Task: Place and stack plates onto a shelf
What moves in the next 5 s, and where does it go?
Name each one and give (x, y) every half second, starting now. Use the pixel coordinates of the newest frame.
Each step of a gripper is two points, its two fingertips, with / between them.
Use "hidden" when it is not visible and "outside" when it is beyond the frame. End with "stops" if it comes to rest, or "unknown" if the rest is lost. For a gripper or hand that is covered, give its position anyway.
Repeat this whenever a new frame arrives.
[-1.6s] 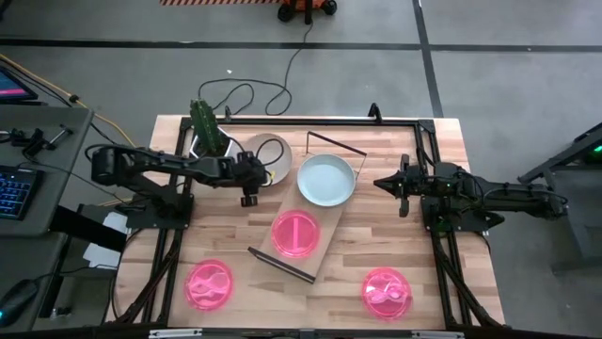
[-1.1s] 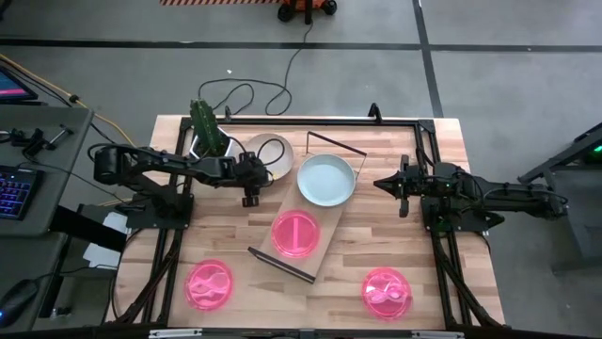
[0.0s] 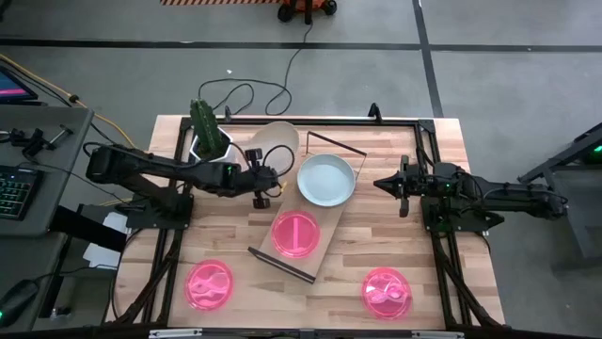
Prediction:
white plate: (271, 152) (297, 165) (324, 178) stops
robot's left gripper: (273, 174)/(273, 174) (298, 198)/(298, 198) (317, 206)/(317, 206) (315, 199)/(314, 204) (307, 189)/(305, 200) (273, 207)/(274, 217) (261, 199)/(262, 208) (261, 201)/(262, 210) stops
robot's right gripper: (373, 183)/(373, 183) (373, 183)/(373, 183) (373, 183)/(373, 183) (373, 183)/(373, 183) (373, 182)/(373, 182) (372, 188)/(372, 188) (373, 204)/(373, 204) (381, 265)/(381, 265) (394, 281)/(395, 277) (398, 274)/(401, 267) (395, 283)/(398, 276)

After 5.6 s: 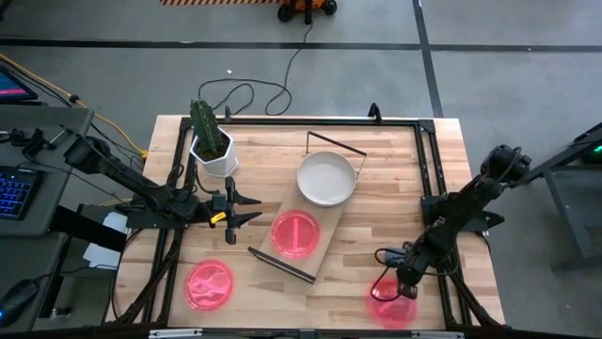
translucent pink plate: (391, 302) (374, 302) (346, 265) (317, 228) (302, 224) (298, 228) (296, 231) stops
robot's left gripper: (261, 204)/(262, 213) (261, 204)/(262, 213) (261, 203)/(262, 213) (261, 203)/(262, 212) (261, 203)/(262, 212) (261, 203)/(262, 212) (261, 201)/(262, 211) (261, 201)/(262, 211) (262, 209)/(261, 218) (257, 218)/(256, 227) (220, 249)/(219, 258)
robot's right gripper: (399, 282)/(399, 281) (382, 279)/(382, 279) (366, 251)/(366, 251) (335, 206)/(335, 206) (321, 211)/(321, 211) (317, 217)/(317, 217) (317, 217)/(318, 217) (311, 222)/(312, 217) (324, 234)/(324, 227) (359, 213)/(362, 206) (360, 218)/(363, 211)

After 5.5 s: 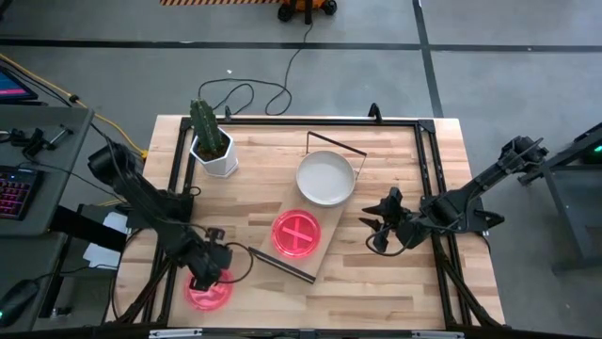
translucent pink plate: (209, 284) (211, 283) (214, 282) (218, 274) (230, 242) (241, 210) (263, 199) (288, 221) (295, 232) stops
robot's left gripper: (221, 260)/(218, 268) (221, 259)/(218, 267) (220, 262)/(219, 264) (222, 253)/(222, 253) (212, 236)/(212, 236) (214, 192)/(214, 192) (251, 176)/(251, 176) (292, 201)/(292, 201) (290, 208)/(290, 208) (292, 207)/(292, 209) (292, 201)/(292, 209)

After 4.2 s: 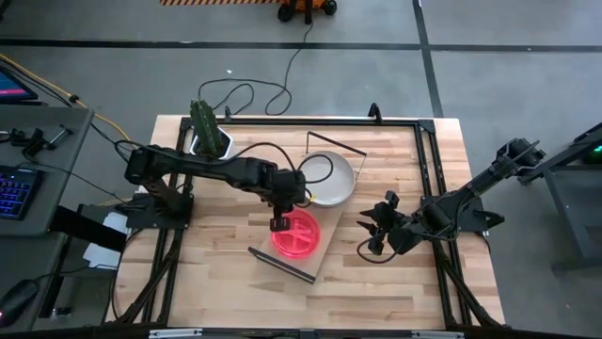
robot's left gripper: (291, 208)/(291, 208) (292, 205)/(292, 211) (298, 195)/(298, 204) (263, 196)/(263, 201) (251, 197)/(251, 197) (249, 200)/(249, 200) (249, 200)/(249, 200) (249, 200)/(249, 200) (249, 200)/(249, 200) (249, 201)/(249, 201) (244, 207)/(244, 207)
robot's right gripper: (357, 222)/(360, 215) (357, 222)/(360, 215) (358, 228)/(360, 221) (356, 221)/(359, 214) (369, 207)/(371, 200) (381, 201)/(382, 201) (368, 186)/(368, 185) (378, 198)/(378, 198) (378, 208)/(378, 208) stops

